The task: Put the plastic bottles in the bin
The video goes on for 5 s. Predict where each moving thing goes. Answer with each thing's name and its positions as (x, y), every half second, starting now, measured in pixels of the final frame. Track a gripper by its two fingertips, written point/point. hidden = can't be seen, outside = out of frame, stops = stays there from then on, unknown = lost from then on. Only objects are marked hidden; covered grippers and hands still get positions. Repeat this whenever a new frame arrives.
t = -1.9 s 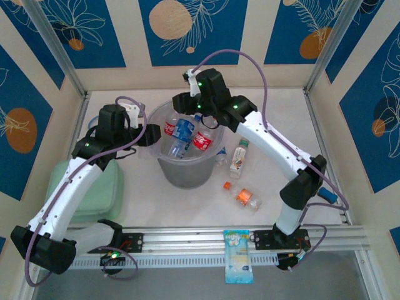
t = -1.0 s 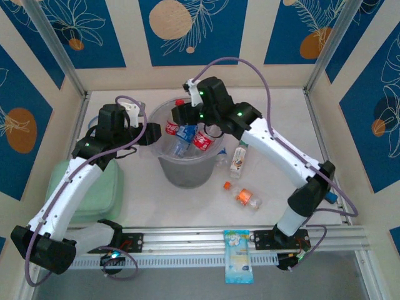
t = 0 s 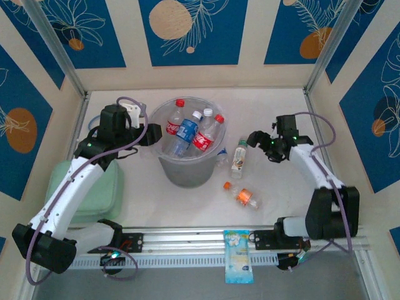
clear bottle with green neck band: (238, 159) (238, 159) (239, 159) (239, 159) (239, 159) (249, 146) (262, 130) (235, 119) (182, 113) (177, 120) (173, 126)
robot's left gripper: (151, 130)/(161, 130) (150, 131)/(160, 130) (150, 131)/(160, 130) (150, 131)/(160, 130) (150, 131)/(160, 131) (150, 131)/(161, 131) (152, 130)/(162, 130) (148, 117)/(160, 117) (147, 128)/(154, 128) (148, 128)/(153, 128) (148, 124)/(155, 125)
robot's right gripper: (251, 143)/(268, 153) (243, 135)/(255, 143) (240, 139)/(250, 146) (251, 130)/(257, 135) (239, 139)/(252, 148) (243, 141)/(249, 145) (269, 117)/(274, 120) (247, 90)/(251, 89) (182, 91)/(187, 89) (164, 99)/(169, 99) (172, 111)/(180, 111)

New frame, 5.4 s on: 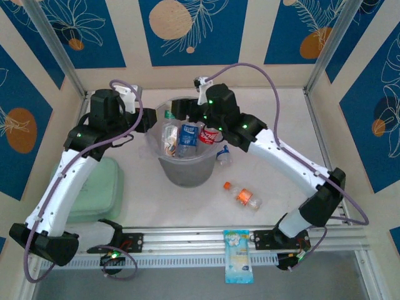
blue-capped bottle with blue label: (222, 151) (222, 151) (222, 151) (222, 151) (222, 151) (235, 141) (247, 132) (227, 127) (179, 131) (175, 140) (182, 151)
robot's left gripper: (149, 113)/(156, 113) (162, 115)/(167, 117) (168, 120)/(171, 121) (167, 121)/(172, 122) (163, 119)/(170, 121) (143, 120)/(151, 122) (143, 124)/(152, 126) (142, 127)/(154, 129) (140, 127)/(151, 128) (137, 127)/(151, 127) (140, 125)/(156, 126)
robot's right gripper: (175, 103)/(192, 101) (235, 109)/(251, 109) (257, 138)/(269, 143) (234, 148)/(245, 154) (218, 141)/(231, 148) (221, 144)/(230, 149) (244, 135)/(252, 141) (221, 115)/(230, 114) (168, 126)/(178, 123) (160, 133)/(175, 128) (177, 135)/(184, 131)

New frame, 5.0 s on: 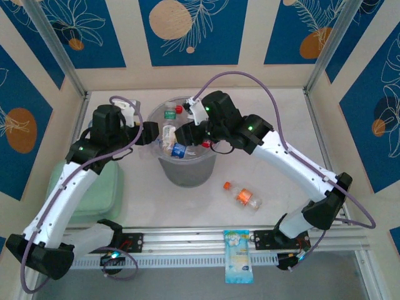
orange-capped bottle: (243, 196) (243, 196) (243, 196) (243, 196) (243, 196) (243, 196) (245, 195) (250, 192) (255, 173) (242, 122) (187, 111)
robot's right gripper: (176, 135)/(184, 131) (173, 142)/(177, 139) (206, 125)/(216, 119) (252, 153)/(273, 153) (239, 186)/(262, 189) (239, 197)/(263, 196) (239, 191)/(261, 193) (244, 188)/(259, 192) (250, 181)/(260, 184) (251, 120)/(258, 121) (179, 110)/(187, 109)

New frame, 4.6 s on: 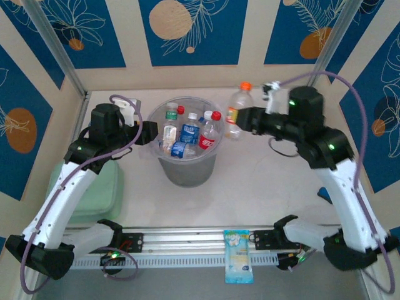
blue-capped bottle with blue label: (182, 150) (182, 150) (184, 152) (186, 153) (188, 154) stops
orange-capped bottle: (238, 111) (174, 111) (172, 120) (170, 127) (167, 130) (162, 133) stops
robot's left gripper: (142, 124)/(155, 125) (140, 126)/(153, 127) (141, 129)/(154, 130) (142, 128)/(154, 129) (133, 108)/(147, 108) (140, 110)/(155, 111) (145, 118)/(158, 119) (139, 105)/(158, 108) (101, 124)/(128, 122) (108, 151)/(131, 149) (114, 144)/(136, 143)
robot's right gripper: (234, 114)/(241, 115) (172, 111)/(180, 110) (169, 125)/(177, 122) (168, 130)/(174, 127) (165, 132)/(178, 128) (182, 123)/(197, 117) (215, 111)/(232, 109) (236, 115)/(255, 117) (256, 136)/(279, 139) (256, 152)/(277, 153) (255, 142)/(276, 143)

